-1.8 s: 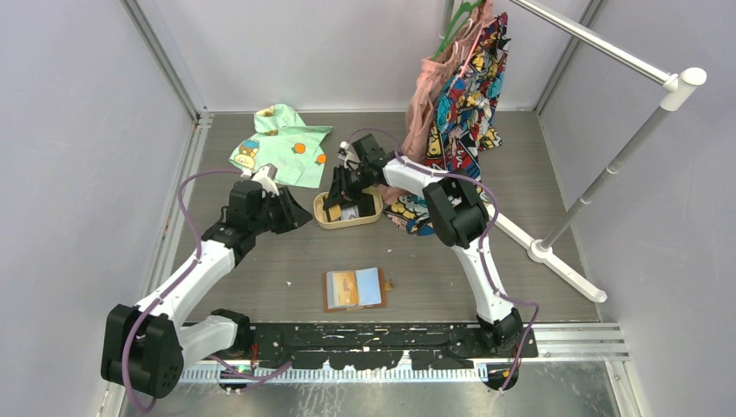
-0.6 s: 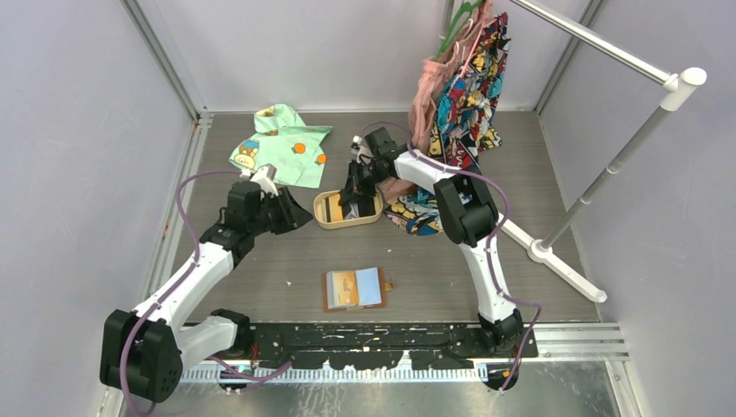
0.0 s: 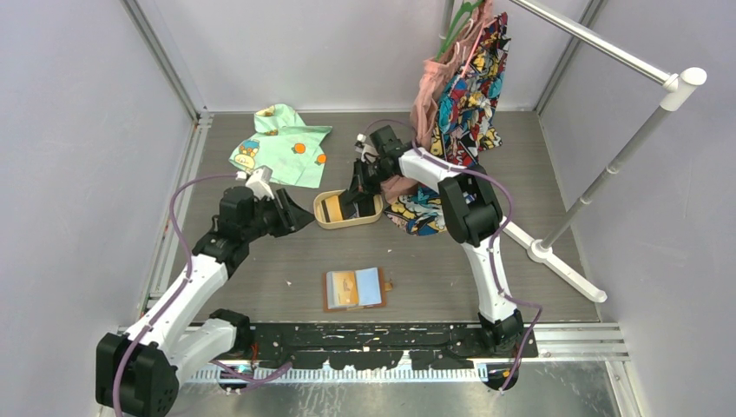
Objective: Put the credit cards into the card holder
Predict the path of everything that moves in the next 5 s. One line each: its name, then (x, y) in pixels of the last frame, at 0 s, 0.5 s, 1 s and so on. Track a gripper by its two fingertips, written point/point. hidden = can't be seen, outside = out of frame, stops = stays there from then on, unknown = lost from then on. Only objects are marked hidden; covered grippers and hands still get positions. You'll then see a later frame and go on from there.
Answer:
black credit card: (363, 205) (356, 199) (336, 209) (323, 216) (324, 221) (326, 247) (337, 272) (341, 275) hidden hidden (332, 278)
robot's left gripper: (304, 218)/(314, 216) (305, 226)/(322, 220) (318, 221)/(324, 222) (318, 219)/(320, 219) (323, 223)/(323, 224) (322, 251)/(322, 251) (337, 276)/(337, 276) (339, 277)/(340, 277) (334, 269)/(335, 269) (321, 274)/(322, 274) (325, 276)/(326, 276)
robot's right gripper: (347, 203)/(347, 203) (356, 195)/(356, 195) (336, 207)/(336, 207) (322, 212)/(322, 212) (329, 222)/(330, 218) (391, 270)/(382, 234) (383, 301)/(380, 298) (373, 299)/(370, 294) (366, 298)/(364, 293) (354, 289)/(353, 284) (358, 279)/(357, 273)

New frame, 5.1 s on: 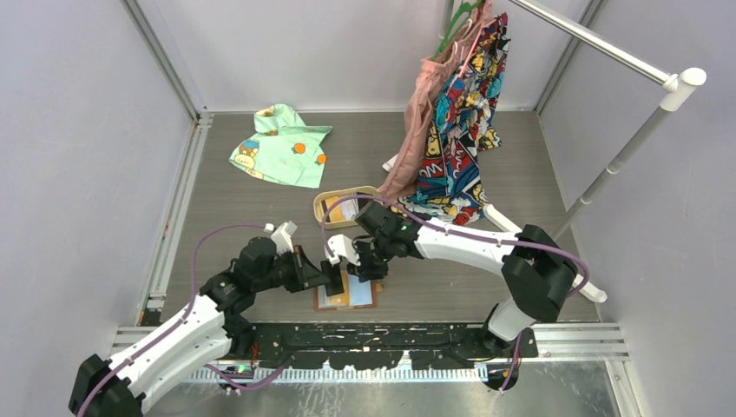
robot's left gripper: (328, 278)/(329, 278) (334, 277)/(335, 277) (334, 280)/(335, 280) (333, 283)/(334, 283) (334, 288)/(335, 287) (337, 289)/(337, 289) (338, 289)/(339, 289) (335, 286)/(336, 285) (335, 283)/(336, 283) (340, 286)/(340, 286) (340, 290)/(341, 290)
robot's right gripper: (360, 281)/(358, 275) (367, 297)/(365, 292) stops

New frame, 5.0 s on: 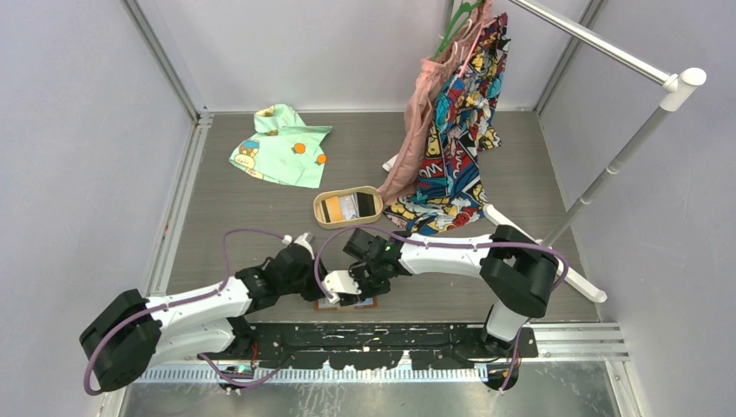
robot's right gripper: (369, 296)/(367, 292) (369, 297)/(367, 291) (364, 296)/(361, 289) (362, 292)/(361, 286) (352, 279)/(352, 276) (352, 278)/(352, 277) (341, 269)/(346, 265) (338, 276)/(346, 271) stops

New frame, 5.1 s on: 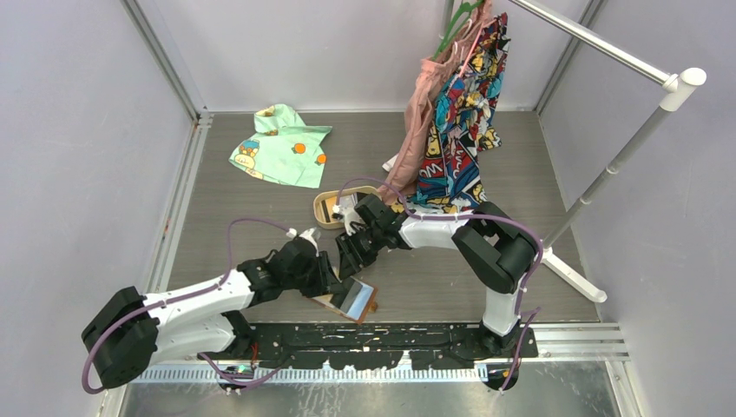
black credit card: (346, 295) (351, 297) (355, 299) (356, 300) (354, 302) (356, 299) (363, 283) (368, 273) stops
brown card holder with clear sleeves: (344, 295) (344, 295) (344, 294) (343, 294) (342, 295) (343, 293) (350, 285) (355, 280) stops
robot's left gripper: (335, 289)/(342, 287) (337, 290)/(341, 289) (342, 292)/(346, 291) (351, 294)/(355, 293) (333, 276)/(340, 276) (327, 281)/(339, 283) (332, 278)/(344, 281) (338, 269)/(349, 270) (335, 273)/(345, 272) (333, 278)/(342, 277) (333, 278)/(343, 277)
robot's right gripper: (340, 277)/(348, 271) (341, 279)/(348, 272) (368, 265)/(369, 251) (387, 298)/(380, 287) (383, 317)/(369, 299) (375, 308)/(374, 306) (386, 267)/(384, 262) (370, 253)/(374, 240) (362, 263)/(369, 260) stops

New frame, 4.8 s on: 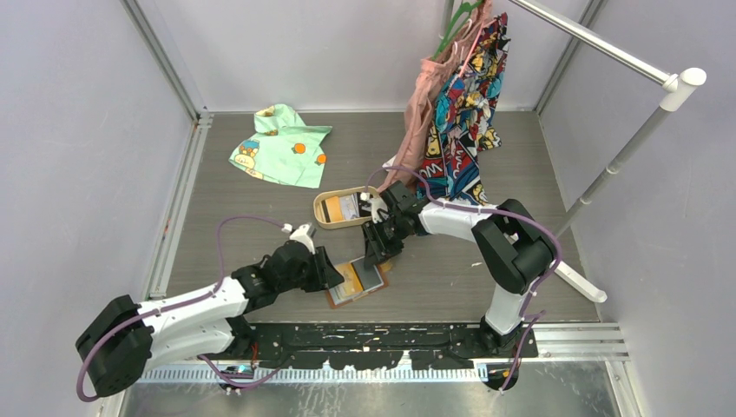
black credit card: (368, 273) (365, 275) (363, 276) (360, 276) (360, 276) (362, 276) (364, 276) (359, 276) (357, 275) stops
robot's left gripper: (333, 278)/(342, 277) (334, 278)/(343, 277) (327, 273)/(339, 272) (342, 276)/(354, 275) (345, 277)/(358, 276) (345, 279)/(358, 277) (342, 280)/(354, 278) (344, 279)/(360, 278) stops
robot's right gripper: (365, 267)/(373, 264) (359, 266)/(364, 264) (354, 266)/(360, 265) (350, 264)/(356, 264) (350, 266)/(353, 267) (350, 268)/(354, 268) (357, 266)/(365, 264) (353, 267)/(357, 267) (352, 268)/(355, 268) (352, 269)/(357, 268) (357, 266)/(364, 265)

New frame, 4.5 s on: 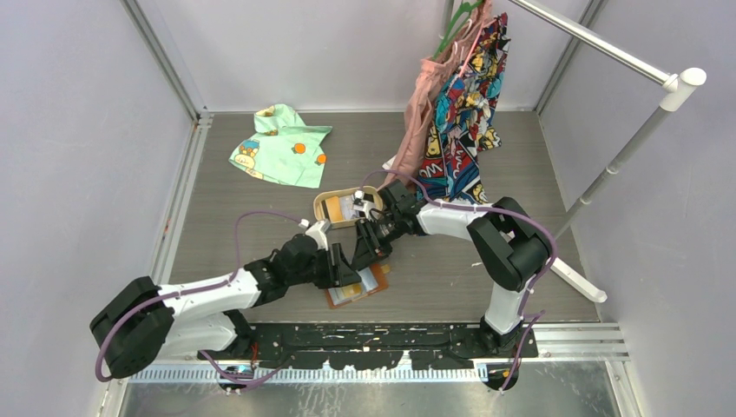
black credit card: (355, 275) (351, 276) (347, 278) (345, 280) (336, 287) stops
robot's left gripper: (348, 278)/(360, 277) (348, 278)/(357, 278) (343, 281)/(349, 281) (336, 283)/(341, 282) (337, 278)/(342, 277) (331, 283)/(335, 283) stops
robot's right gripper: (352, 268)/(357, 268) (357, 266)/(365, 265) (369, 253)/(374, 250) (354, 279)/(357, 277) (343, 286)/(347, 283) (351, 272)/(357, 268) (356, 266)/(362, 261) (348, 200)/(363, 183) (336, 200)/(351, 197) (338, 202)/(352, 201) (333, 202)/(346, 203)

